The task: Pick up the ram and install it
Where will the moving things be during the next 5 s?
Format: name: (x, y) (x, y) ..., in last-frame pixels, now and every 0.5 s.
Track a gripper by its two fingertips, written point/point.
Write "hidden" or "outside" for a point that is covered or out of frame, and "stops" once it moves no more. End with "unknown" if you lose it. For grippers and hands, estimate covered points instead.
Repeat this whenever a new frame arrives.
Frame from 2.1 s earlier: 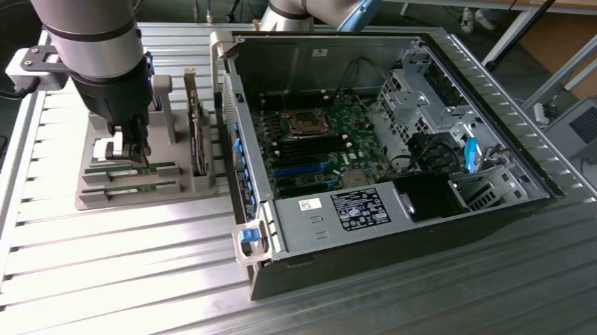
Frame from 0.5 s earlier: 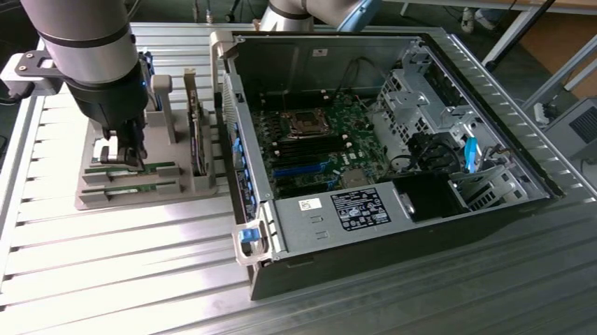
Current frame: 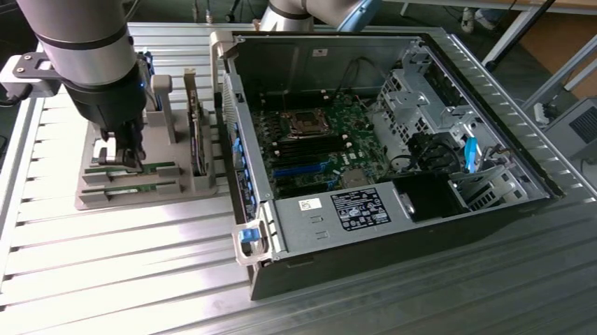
gripper: (138, 160)/(136, 171) (137, 162)/(135, 172) (136, 164)/(134, 174) (137, 165)/(135, 175) (137, 166)/(135, 176) (138, 167)/(136, 178) (138, 169)/(136, 180) (139, 171)/(137, 181) stops

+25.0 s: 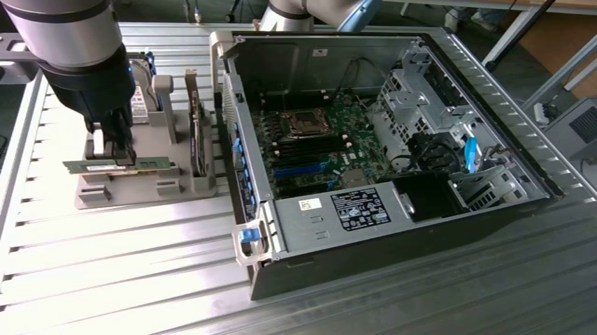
green RAM stick: (117, 165) (116, 164) (116, 164) (116, 164) (116, 163) (115, 162) (114, 161) (113, 159) (112, 158) stops
gripper: (128, 161)/(128, 162) (128, 161)/(127, 161) (127, 160)/(127, 161) (127, 160)/(127, 160) (127, 159)/(127, 159) (126, 158)/(126, 159) (126, 157)/(126, 157) (125, 155)/(125, 156) (124, 154)/(124, 154) stops

